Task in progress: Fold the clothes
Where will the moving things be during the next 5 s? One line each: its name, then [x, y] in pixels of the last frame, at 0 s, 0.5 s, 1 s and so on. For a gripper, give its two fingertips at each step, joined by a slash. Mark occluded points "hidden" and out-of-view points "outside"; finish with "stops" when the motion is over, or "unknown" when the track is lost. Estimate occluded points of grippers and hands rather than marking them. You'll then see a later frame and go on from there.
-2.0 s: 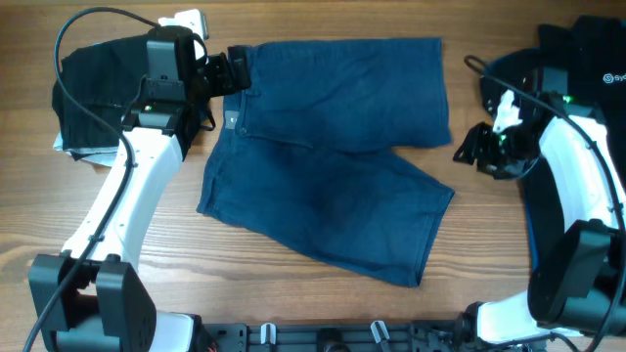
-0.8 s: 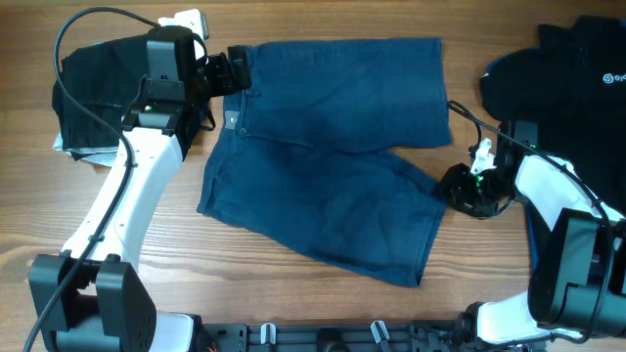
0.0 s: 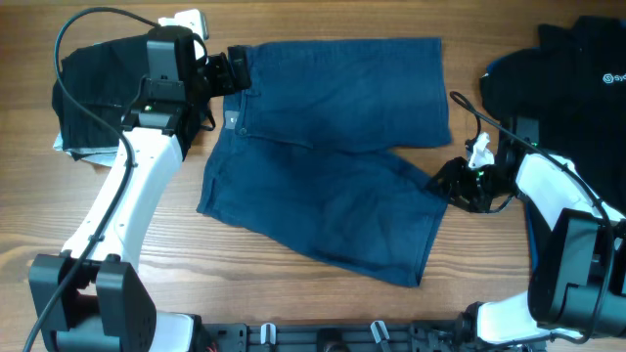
blue shorts: [333, 153] [338, 148] [344, 142] stops
robot's right gripper: [429, 187]/[442, 196] [448, 188]/[448, 188] [463, 152]/[463, 152] [448, 150]/[488, 165] [443, 186]/[474, 204] [449, 214]/[470, 231] [441, 233]/[460, 253] [440, 238]/[460, 258] [434, 234]/[457, 259] [433, 242]/[447, 259] [442, 247]/[451, 257]

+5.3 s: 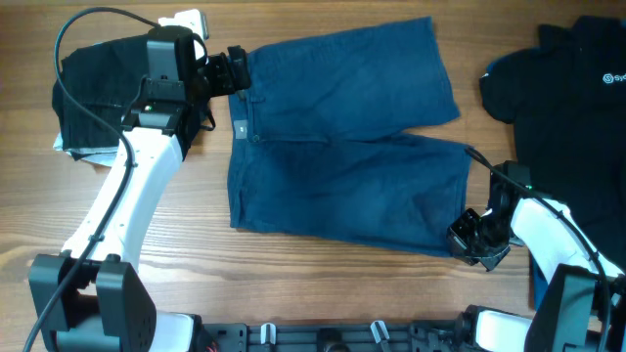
blue shorts: [348, 140] [348, 140] [348, 140] [348, 140] [348, 140] [348, 140] [348, 140] [348, 140] [345, 142] [340, 138] [336, 126]
robot's left gripper: [195, 62]/[242, 55] [194, 62]/[242, 55] [195, 62]/[242, 55] [194, 62]/[242, 55] [195, 62]/[242, 55] [210, 154]/[244, 145] [217, 220]/[246, 209] [225, 221]/[248, 208] [239, 223]/[239, 222] [235, 221]/[236, 221] [235, 216]/[235, 215]
robot's right gripper: [452, 251]/[455, 254] [444, 240]/[456, 253] [437, 240]/[452, 258] [449, 251]/[449, 251] [449, 250]/[449, 250] [449, 249]/[449, 249] [449, 247]/[449, 248] [449, 247]/[449, 247] [449, 246]/[449, 246] [460, 225]/[461, 225] [481, 180]/[481, 180]

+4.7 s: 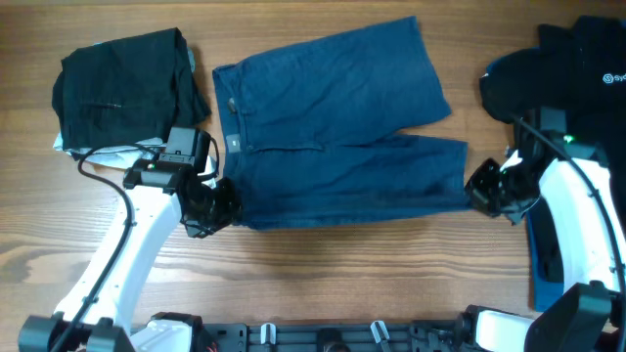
blue shorts: [338, 133] [334, 120] [333, 110] [333, 101] [330, 98] [328, 95] stops
robot's left gripper: [234, 218]/[235, 218] [237, 206]/[237, 206] [224, 153]/[224, 153] [221, 118]/[221, 118] [220, 106]/[220, 106] [217, 103]/[218, 102] [201, 96]/[229, 79] [204, 63]/[207, 62] [247, 90]/[247, 90] [251, 84]/[251, 84] [249, 91]/[249, 91]
robot's right gripper: [471, 203]/[471, 204] [489, 150]/[489, 151] [472, 79]/[472, 79] [434, 45]/[434, 45] [412, 36]/[413, 36] [405, 35]/[406, 35] [397, 39]/[406, 40] [388, 40]/[426, 40] [394, 58]/[395, 58] [371, 69]/[371, 69] [359, 45]/[371, 43]

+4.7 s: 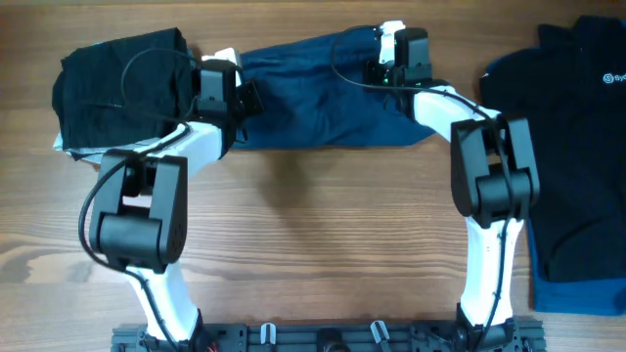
blue shorts: [324, 94] [324, 94] [324, 94] [325, 95] [329, 99] [337, 105] [340, 108] [333, 104] stops
robot's left gripper: [253, 88]/[253, 88] [247, 82]/[247, 82] [233, 79]/[233, 79] [232, 104]/[233, 104] [233, 104]/[233, 104] [246, 95]/[246, 95] [252, 77]/[252, 77] [231, 85]/[231, 85] [222, 52]/[223, 52] [212, 103]/[216, 101] [214, 98]/[219, 97]
robot's right gripper: [366, 61]/[369, 61] [358, 46]/[371, 44] [365, 72]/[371, 70] [359, 108]/[360, 108] [392, 132]/[392, 132] [408, 112]/[413, 111] [402, 50]/[409, 49] [402, 72]/[408, 72] [405, 48]/[414, 48] [356, 79]/[364, 77] [345, 108]/[346, 107]

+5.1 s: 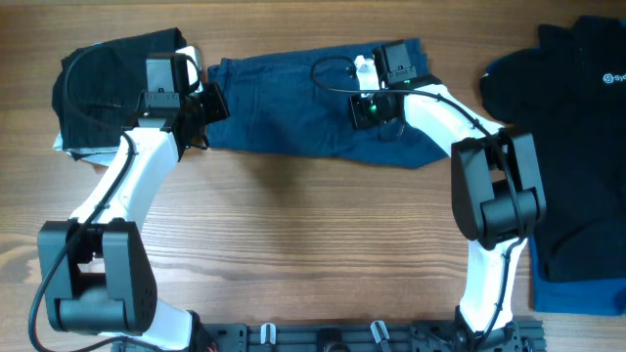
blue shorts: [329, 105] [339, 108] [358, 109] [358, 109] [358, 109] [361, 113] [359, 115] [358, 115] [354, 115] [350, 117] [350, 117]
robot's left gripper: [214, 98]/[219, 97] [214, 98]/[219, 97] [225, 122]/[245, 116] [238, 143]/[256, 136] [250, 142]/[263, 137] [254, 142]/[254, 142] [250, 138]/[250, 138] [254, 116]/[254, 116] [247, 122]/[247, 122] [247, 121]/[247, 121] [254, 117]/[254, 117]
robot's right gripper: [350, 114]/[351, 114] [379, 126]/[379, 126] [395, 125]/[396, 125] [393, 126]/[396, 125] [392, 126]/[395, 125] [396, 116]/[396, 116] [363, 128]/[363, 128] [350, 166]/[350, 166] [361, 129]/[361, 129] [332, 165]/[333, 165] [330, 131]/[330, 131]

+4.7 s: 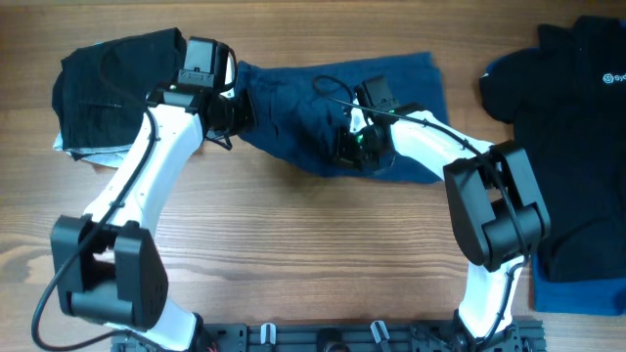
robot's right gripper: [330, 160]/[330, 160] [328, 113]/[329, 113] [308, 130]/[308, 130] [314, 73]/[316, 73] [308, 96]/[308, 96] [317, 92]/[319, 92] [320, 130]/[320, 130] [348, 121]/[348, 121] [336, 174]/[336, 174] [345, 151]/[345, 151] [327, 127]/[328, 127]

